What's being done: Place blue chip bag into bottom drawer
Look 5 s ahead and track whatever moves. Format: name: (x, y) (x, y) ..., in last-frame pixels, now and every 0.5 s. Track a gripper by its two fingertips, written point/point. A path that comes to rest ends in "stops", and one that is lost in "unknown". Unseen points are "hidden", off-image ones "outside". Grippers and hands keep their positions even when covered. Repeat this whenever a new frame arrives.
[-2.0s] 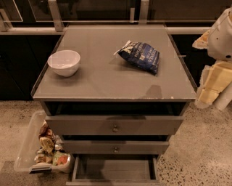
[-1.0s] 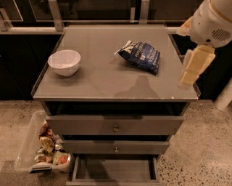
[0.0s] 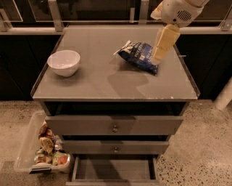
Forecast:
blue chip bag: (140, 57) (140, 57) (140, 57) (140, 57) (140, 57) (139, 57) (137, 58) (136, 57) (136, 56) (147, 58) (159, 62)
robot gripper: (155, 62)/(152, 16) (157, 59)/(158, 17) (155, 58)/(158, 21) (151, 63)/(154, 32) (147, 68)/(149, 41) (144, 70)/(145, 50) (143, 68)/(143, 56) (143, 66)/(143, 59) (143, 66)/(143, 60) (154, 69)/(154, 63) (166, 75)/(165, 69)

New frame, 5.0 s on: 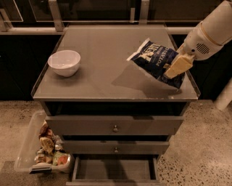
blue chip bag: (159, 62) (160, 66) (161, 76) (173, 97) (187, 114) (184, 123) (168, 128) (168, 131) (167, 138) (156, 154) (145, 163)
robot gripper: (166, 75)/(165, 69) (167, 79)/(166, 73) (169, 90)/(168, 83) (180, 111)/(178, 105) (192, 129)/(191, 122) (187, 137)/(186, 130) (171, 141)/(170, 135) (171, 144)/(170, 139) (169, 151)/(168, 145) (158, 165)/(157, 160) (147, 173)/(146, 169)

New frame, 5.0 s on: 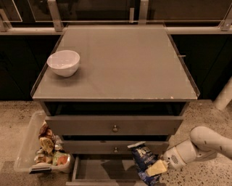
blue chip bag: (145, 163) (144, 166) (145, 166) (149, 167) (148, 167) (147, 169) (144, 169) (142, 169) (140, 168) stops
robot gripper: (147, 173)/(146, 169) (145, 176)/(145, 172) (146, 176)/(145, 173) (147, 174)/(147, 173) (145, 174)/(146, 174) (144, 174)/(144, 176) (141, 175)/(142, 177) (138, 173)/(139, 175) (135, 169)/(137, 171) stops

